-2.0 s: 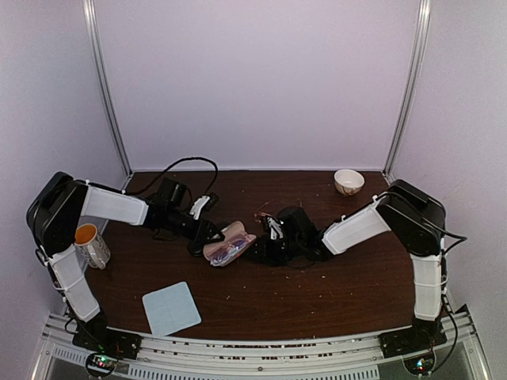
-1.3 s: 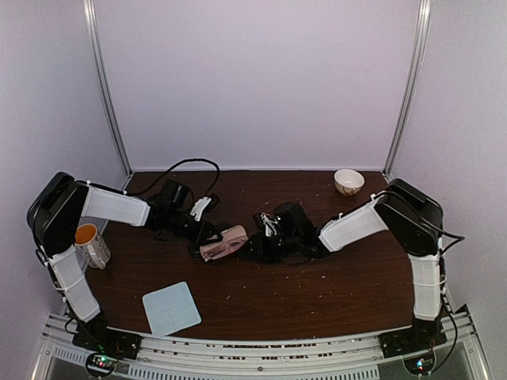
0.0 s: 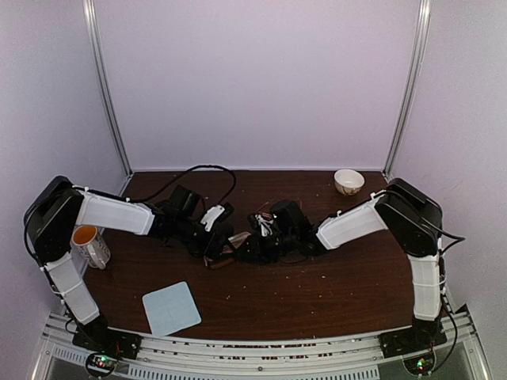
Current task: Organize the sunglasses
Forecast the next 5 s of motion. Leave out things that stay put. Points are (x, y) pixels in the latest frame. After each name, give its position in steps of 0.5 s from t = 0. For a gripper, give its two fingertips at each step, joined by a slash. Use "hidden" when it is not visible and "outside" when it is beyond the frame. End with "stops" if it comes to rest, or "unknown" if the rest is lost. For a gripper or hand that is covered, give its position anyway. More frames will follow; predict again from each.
brown plaid glasses case: (228, 251) (232, 253) (237, 250) (246, 256) (248, 260) (248, 260) (248, 260) (248, 260) (248, 260) (262, 271) (288, 296)
black glasses case with beige lining: (210, 239) (210, 239) (210, 239) (210, 239) (210, 239) (210, 239) (210, 239) (212, 240) (217, 243) (243, 265) (277, 272)
left gripper: (231, 256)/(236, 251) (231, 276)/(237, 269) (227, 273)/(234, 267) (225, 269)/(233, 263) (213, 263)/(223, 254) (195, 271)/(207, 258) (197, 264)/(210, 251) (197, 255)/(211, 240) (200, 261)/(213, 246) (225, 284)/(239, 268) (258, 291)/(272, 275)
right gripper: (235, 255)/(240, 247) (241, 244)/(244, 236) (244, 242)/(249, 235) (258, 238)/(263, 231) (275, 231)/(278, 224) (285, 229)/(286, 222) (285, 232)/(286, 225) (285, 237)/(286, 230) (284, 241)/(284, 234) (287, 242)/(288, 235) (304, 250)/(303, 242)

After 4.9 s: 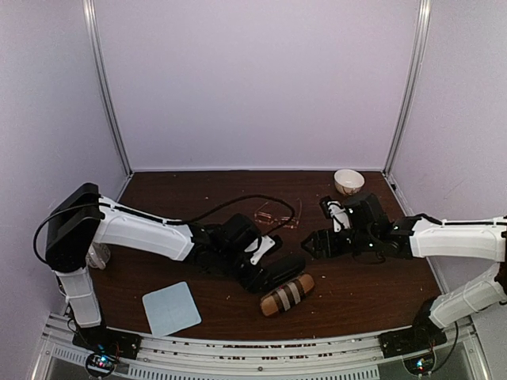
brown plaid glasses case: (287, 294) (297, 306) (309, 322) (314, 327) stops
black glasses case with beige lining: (278, 273) (273, 263) (250, 270) (244, 274) (247, 277) stops
left gripper: (258, 291)/(273, 276) (253, 285)/(268, 268) (234, 290)/(248, 274) (233, 292)/(247, 276) (236, 291)/(250, 275) (217, 285)/(230, 268) (199, 284)/(211, 266) (185, 285)/(195, 267) (184, 287)/(195, 268) stops
right gripper: (303, 249)/(303, 241) (307, 253)/(306, 245) (280, 265)/(278, 259) (269, 270)/(267, 263) (266, 271)/(263, 263) (265, 271)/(258, 257) (266, 266)/(259, 248) (243, 290)/(230, 271) (236, 298)/(225, 279) (235, 301)/(225, 283) (241, 298)/(232, 281)

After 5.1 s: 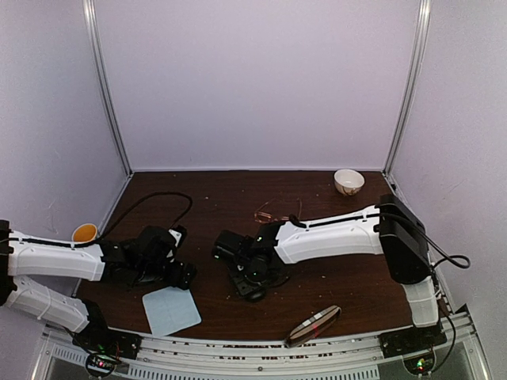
black glasses case with beige lining: (249, 275) (246, 263) (253, 243) (255, 241) (257, 239) (260, 238) (266, 238) (270, 239) (272, 242) (274, 245) (275, 248)
left gripper: (186, 290)/(196, 270) (192, 283)/(207, 266) (208, 269)/(223, 260) (223, 259)/(233, 251) (237, 248)/(242, 242) (247, 243)/(249, 238) (252, 242)/(255, 237) (258, 243)/(259, 238) (260, 247)/(262, 243) (262, 250)/(263, 246) (263, 253)/(264, 250)
right gripper: (242, 297)/(234, 280) (255, 282)/(245, 265) (260, 265)/(251, 252) (261, 262)/(255, 250) (262, 258)/(260, 249) (265, 256)/(265, 248) (270, 255)/(270, 248) (273, 256)/(274, 248) (272, 258)/(275, 251) (274, 260)/(277, 253) (275, 261)/(279, 254)

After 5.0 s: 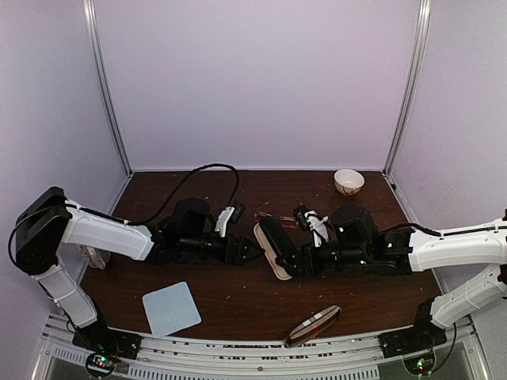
brown plaid glasses case: (313, 326) (313, 326) (313, 326) (313, 326) (313, 326) (313, 326) (313, 326) (311, 326) (303, 323) (248, 275) (238, 262)
black glasses case with beige lining: (276, 248) (270, 247) (267, 247) (270, 248) (307, 241) (344, 230) (365, 218) (374, 227) (373, 228) (339, 224) (297, 230)
left gripper: (263, 253)/(265, 250) (257, 254)/(258, 251) (243, 256)/(245, 252) (218, 258)/(222, 254) (241, 280)/(251, 274) (281, 302)/(299, 295) (306, 329)/(327, 316) (305, 336)/(326, 323) (298, 330)/(315, 318) (243, 279)/(255, 273) (233, 264)/(244, 259)
right gripper: (276, 261)/(279, 254) (271, 259)/(274, 252) (268, 257)/(272, 250) (270, 257)/(273, 249) (304, 250)/(305, 241) (340, 243)/(337, 232) (359, 234)/(358, 223) (366, 240)/(364, 229) (365, 241)/(363, 230) (332, 231)/(333, 224) (292, 232)/(295, 226)

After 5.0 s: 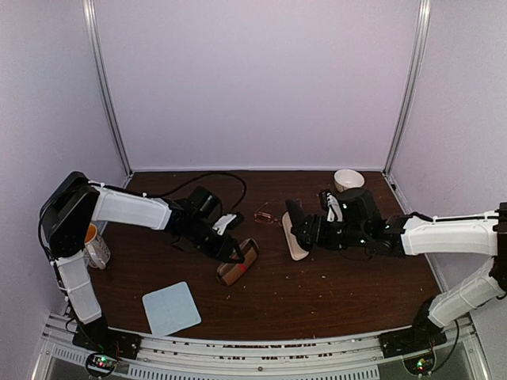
black glasses case with beige lining: (297, 230) (277, 230) (266, 224) (256, 217) (248, 210) (240, 205) (235, 207) (231, 242) (234, 264) (235, 271) (236, 275)
left gripper: (233, 264)/(244, 259) (223, 264)/(235, 258) (216, 248)/(227, 242) (224, 244)/(229, 240) (237, 239)/(239, 235) (239, 232)/(241, 228) (234, 231)/(235, 227) (218, 257)/(221, 253) (214, 275)/(220, 265) (217, 280)/(225, 269) (221, 283)/(230, 272)
right gripper: (292, 232)/(295, 226) (273, 232)/(278, 225) (264, 226)/(269, 221) (256, 220)/(261, 215) (252, 215)/(256, 210) (247, 213)/(251, 209) (249, 216)/(252, 213) (276, 228)/(279, 224) (275, 264)/(278, 259) (270, 274)/(273, 268) (265, 280)/(267, 272)

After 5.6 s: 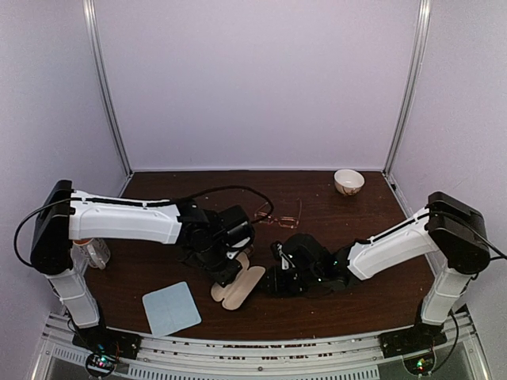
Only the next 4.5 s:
left gripper: (225, 287)/(235, 275) (215, 284)/(229, 271) (206, 282)/(222, 267) (198, 282)/(217, 265) (196, 283)/(214, 265) (197, 281)/(214, 262) (198, 279)/(215, 260) stops
right gripper: (258, 287)/(261, 278) (253, 283)/(257, 275) (247, 280)/(254, 272) (245, 281)/(252, 273) (248, 287)/(254, 278) (253, 286)/(258, 278) (257, 283)/(261, 277) stops

